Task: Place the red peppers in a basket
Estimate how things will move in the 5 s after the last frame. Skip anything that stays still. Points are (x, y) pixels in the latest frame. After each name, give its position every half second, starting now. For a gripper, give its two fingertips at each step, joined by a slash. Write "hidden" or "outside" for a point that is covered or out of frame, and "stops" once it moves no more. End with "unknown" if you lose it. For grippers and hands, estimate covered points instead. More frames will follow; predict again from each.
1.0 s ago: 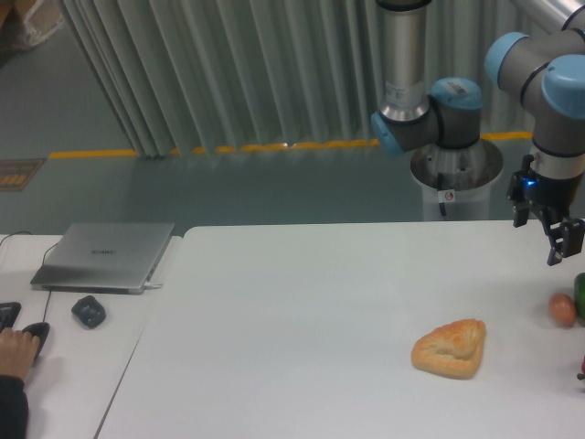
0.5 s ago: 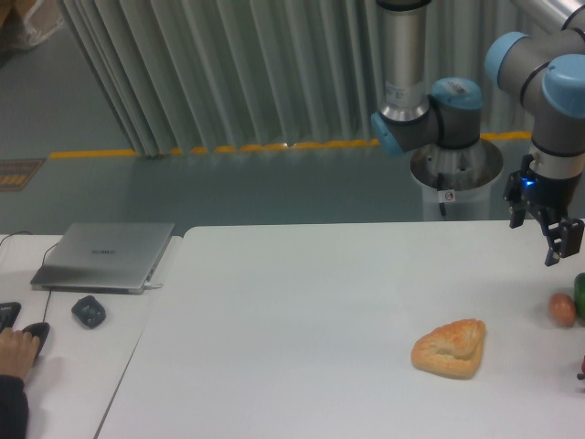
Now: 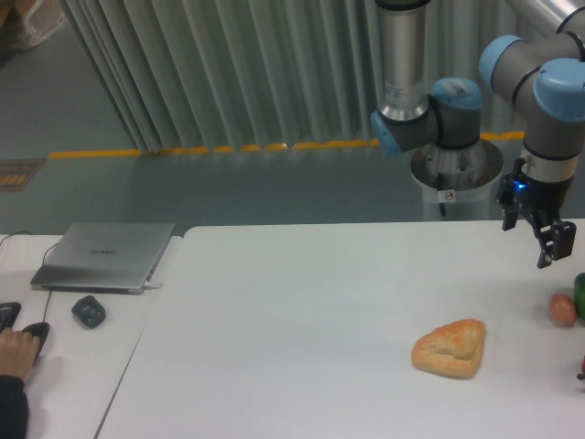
gripper: (542, 264)/(508, 230) (544, 264)/(510, 231) (544, 264)/(509, 231) (544, 264)/(509, 231) (544, 264)/(508, 232) (543, 264)/(507, 231) (542, 265)/(506, 233) (583, 298)/(537, 272) outside/(576, 301) outside outside

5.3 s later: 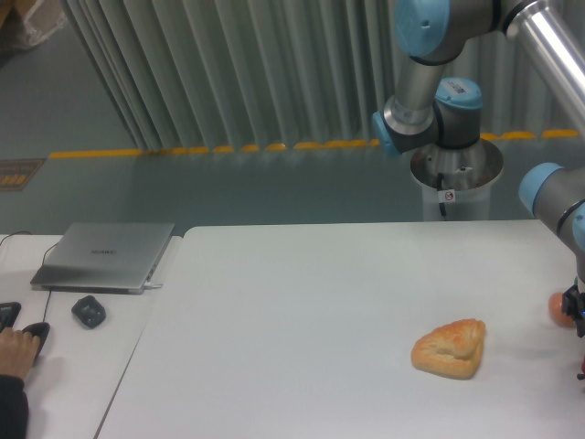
red pepper: (583, 369) (583, 365) (583, 354) (582, 339) hidden hidden hidden hidden hidden hidden hidden

